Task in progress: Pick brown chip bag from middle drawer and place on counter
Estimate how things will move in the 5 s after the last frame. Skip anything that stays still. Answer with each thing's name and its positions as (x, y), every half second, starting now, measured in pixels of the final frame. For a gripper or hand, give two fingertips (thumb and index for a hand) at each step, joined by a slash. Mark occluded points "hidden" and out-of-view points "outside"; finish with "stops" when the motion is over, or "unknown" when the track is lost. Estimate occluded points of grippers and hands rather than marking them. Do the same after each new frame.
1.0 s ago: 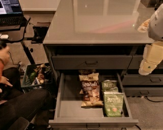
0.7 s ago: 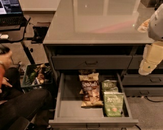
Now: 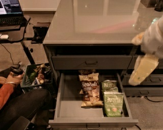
robot gripper: (132, 84)/(133, 42) (116, 92)/(121, 59) (106, 91)/(115, 63) (101, 89)/(112, 62) (98, 90)/(111, 64) (93, 95)/(109, 75) (89, 94)/(108, 80) (88, 91)/(108, 80) (87, 94)/(106, 84) (84, 96)/(102, 84) (82, 96)/(100, 84)
hand on the left: outside (5, 85)/(9, 84) (3, 88)/(10, 85) (1, 92)/(11, 87) outside outside outside (1, 92)/(11, 87) stops
hand on the right: (12, 73)/(24, 73) (14, 72)/(25, 72) outside outside (8, 69)/(20, 66) (12, 71)/(24, 69) (12, 70)/(24, 69) outside (1, 70)/(8, 67) stops

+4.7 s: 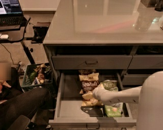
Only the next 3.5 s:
second brown chip bag: (88, 82) (88, 82) (88, 82) (88, 81) (88, 81) (89, 78) stops
robot gripper: (83, 96)/(101, 85) (81, 96)/(99, 84) (80, 96)/(98, 84) (83, 94)/(96, 85) (85, 92)/(95, 87) (86, 92)/(94, 87) (85, 91)/(94, 86) (85, 90)/(93, 85)
hand on the right: (1, 68)/(8, 66) (1, 70)/(8, 68) (1, 72)/(8, 69) (2, 73)/(10, 71) (3, 74)/(11, 72) (2, 81)/(11, 79) outside outside

